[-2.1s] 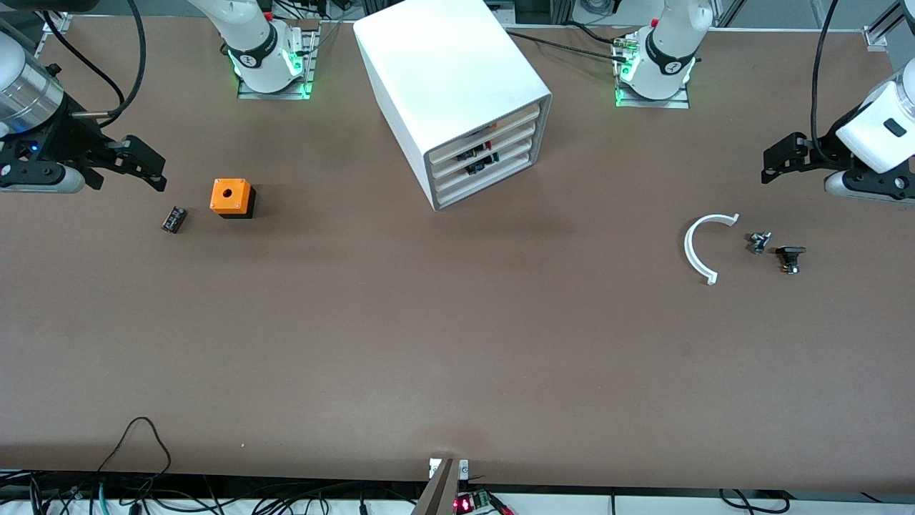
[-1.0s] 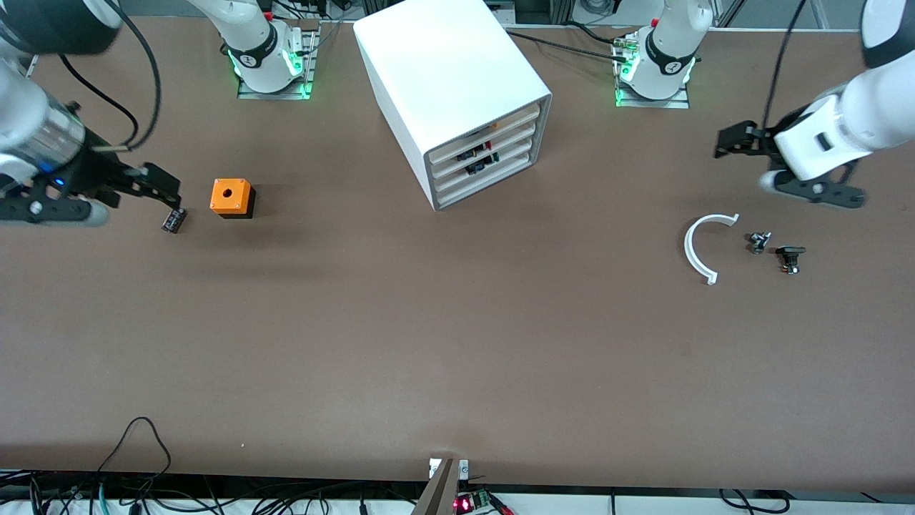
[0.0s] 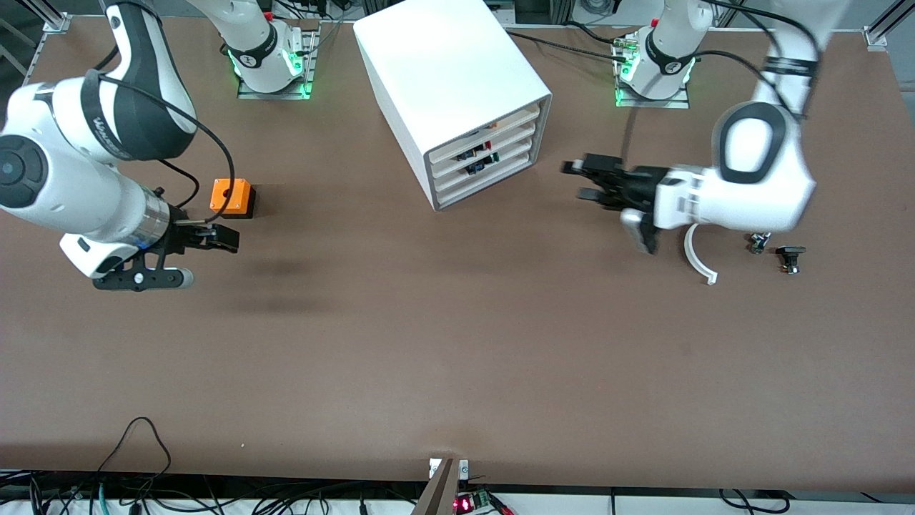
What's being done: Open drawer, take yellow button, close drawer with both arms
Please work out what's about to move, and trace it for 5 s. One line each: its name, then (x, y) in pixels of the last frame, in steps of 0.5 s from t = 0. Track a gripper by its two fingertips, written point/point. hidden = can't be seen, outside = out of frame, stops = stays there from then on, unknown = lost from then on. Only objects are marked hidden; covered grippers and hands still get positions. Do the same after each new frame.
white drawer: (465, 92) (465, 92) (465, 92) (465, 92) (469, 99) (492, 138) (503, 159) stops
yellow push button: hidden hidden hidden hidden (483, 130) (510, 167) (522, 187) (522, 187) (522, 187) (522, 187) (514, 191)
robot's left gripper: (562, 167)/(576, 191) (532, 138)/(538, 160) (515, 124)/(519, 141) (505, 117)/(508, 127) (507, 124)/(508, 128) (544, 174)/(545, 178) (553, 186)/(556, 199) (593, 189)/(612, 212) (659, 191)/(690, 216) (728, 202)/(774, 229) (749, 208)/(802, 234)
robot's right gripper: (184, 249)/(233, 248) (198, 258)/(245, 256) (205, 265)/(251, 263) (217, 272)/(264, 275) (260, 262)/(306, 274) (319, 241)/(361, 264) (408, 204)/(442, 235) (465, 181)/(492, 216) (497, 171)/(519, 206) (506, 175)/(521, 201) (504, 189)/(511, 201)

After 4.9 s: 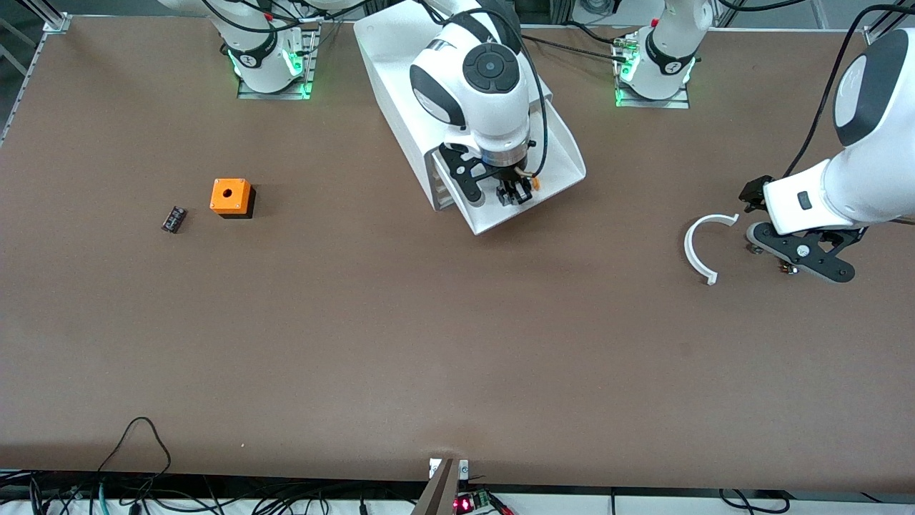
white drawer: (503, 159) (503, 159) (503, 159) (503, 159) (500, 154) (491, 140) (477, 115) (469, 101) (466, 95) stops
yellow push button: (522, 187) (468, 213) (415, 239) (328, 263) (272, 286) (245, 301) stops
robot's left gripper: (750, 208)/(802, 234) (713, 227)/(766, 232) (623, 260)/(666, 243) (564, 242)/(604, 224) (532, 227)/(569, 209) (505, 202)/(543, 187) (486, 176)/(524, 163) (479, 166)/(517, 153) (472, 154)/(509, 142) (495, 172)/(535, 160) (618, 215)/(668, 212)
robot's right gripper: (506, 187)/(514, 199) (476, 210)/(484, 224) (402, 243)/(413, 256) (315, 270)/(330, 277) (248, 304)/(264, 304) (233, 314)/(247, 313) (234, 310)/(248, 310) (218, 315)/(251, 314) (188, 299)/(233, 294) (141, 267)/(194, 262) (122, 213)/(179, 213)

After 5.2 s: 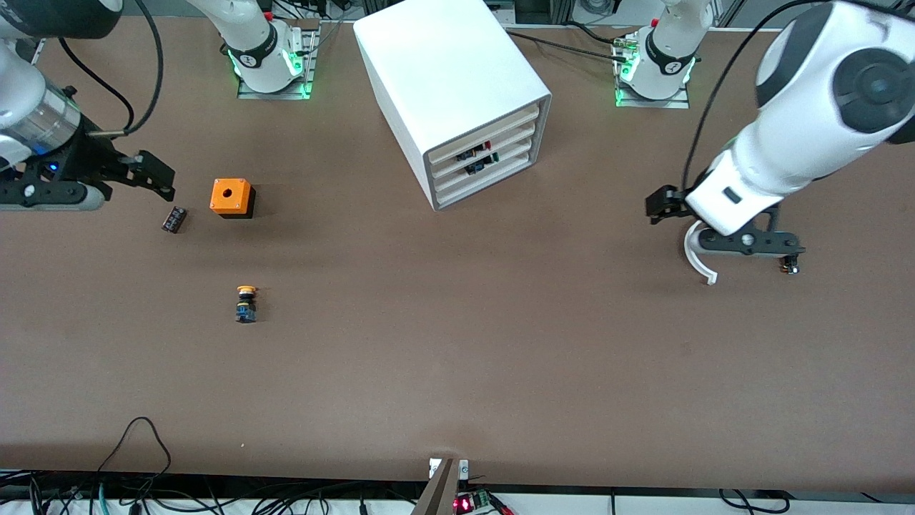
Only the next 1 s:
robot's left gripper: (655, 218)/(708, 220) (739, 215)/(798, 225) (766, 197)/(824, 205)
robot's right gripper: (111, 195)/(168, 196) (112, 177)/(167, 180) (114, 174)/(168, 176)

